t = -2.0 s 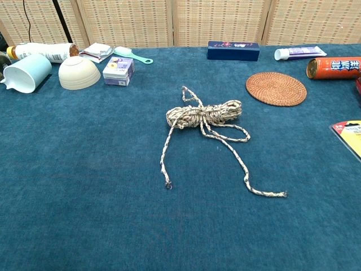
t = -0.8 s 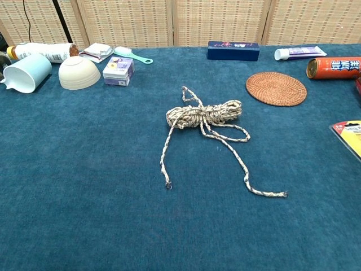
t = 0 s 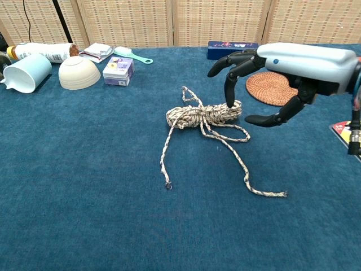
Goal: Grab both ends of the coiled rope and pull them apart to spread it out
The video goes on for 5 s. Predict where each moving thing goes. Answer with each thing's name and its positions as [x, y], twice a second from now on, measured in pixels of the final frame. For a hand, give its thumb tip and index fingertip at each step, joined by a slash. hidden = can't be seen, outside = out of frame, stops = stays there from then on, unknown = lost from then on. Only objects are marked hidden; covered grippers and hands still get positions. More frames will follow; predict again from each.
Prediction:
right robot hand: [247, 119]/[230, 106] [235, 153]/[223, 146] [236, 158]/[227, 152] [238, 158]/[221, 149] [247, 164]/[231, 155] [251, 174]/[237, 165] [253, 180]/[241, 173] [253, 180]/[246, 176] [255, 181]/[249, 178] [255, 177]/[249, 174] [255, 167]/[250, 164]

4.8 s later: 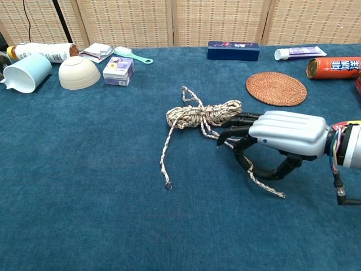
left robot hand: outside outside [20, 94]/[55, 75] [55, 108]/[82, 95] [95, 128]/[116, 117] [111, 143]/[131, 131] [125, 156]/[140, 145] [140, 159]/[152, 152] [152, 160]/[163, 156] [155, 166]/[164, 162] [156, 170]/[164, 167]
right robot hand: [254, 171]/[249, 168] [256, 161]/[251, 158] [258, 156]/[253, 153] [259, 156]/[254, 152] [262, 157]/[257, 153] [266, 158]/[262, 154] [271, 159]/[266, 155] [275, 158]/[270, 154] [277, 155]/[272, 151] [273, 147]/[268, 143] [273, 145]/[268, 141]

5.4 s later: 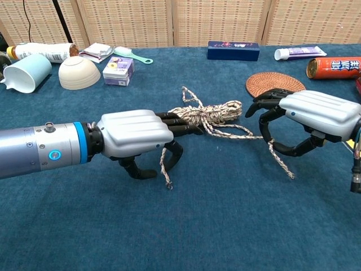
coiled beige speckled rope: [211, 121] [211, 121] [212, 121] [212, 121] [212, 121] [211, 120] [210, 118] [203, 117] [189, 120] [174, 125] [173, 124]
left robot hand: [155, 173]/[163, 171] [158, 173]/[165, 170] [160, 173]/[166, 170] [162, 173]/[167, 171] [162, 171]/[167, 170] [159, 166]/[164, 164] [145, 150]/[150, 148] [115, 123]/[120, 122] [80, 100]/[86, 98] [52, 85]/[59, 82] [21, 73]/[26, 71]
right robot hand: [274, 145]/[269, 141] [275, 145]/[270, 141] [277, 145]/[272, 141] [277, 145]/[272, 141] [278, 145]/[273, 141] [278, 144]/[273, 140] [277, 137]/[272, 133] [278, 120]/[273, 116] [290, 103]/[285, 100] [306, 93]/[301, 90] [335, 81]/[329, 78]

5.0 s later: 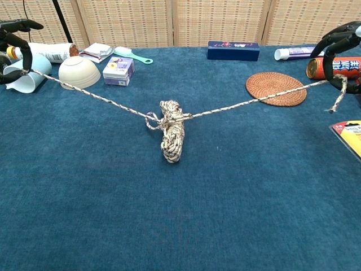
coiled beige speckled rope: [173, 124] [170, 124] [170, 124] [166, 125] [168, 125] [170, 125] [168, 125] [170, 126] [170, 129] stops
left robot hand: [21, 73]/[26, 71] [0, 69]/[0, 67] outside outside outside outside [25, 25]/[30, 21] [80, 27]/[86, 10] [99, 45]/[107, 0] [75, 47]/[86, 0] [15, 7]/[23, 0]
right robot hand: [335, 81]/[329, 78] [353, 77]/[348, 74] [360, 75]/[360, 71] [360, 72]/[360, 69] outside outside [340, 60]/[337, 57] [297, 68]/[287, 64] [285, 71]/[265, 55] [304, 63]/[282, 29] [348, 60]/[323, 23]

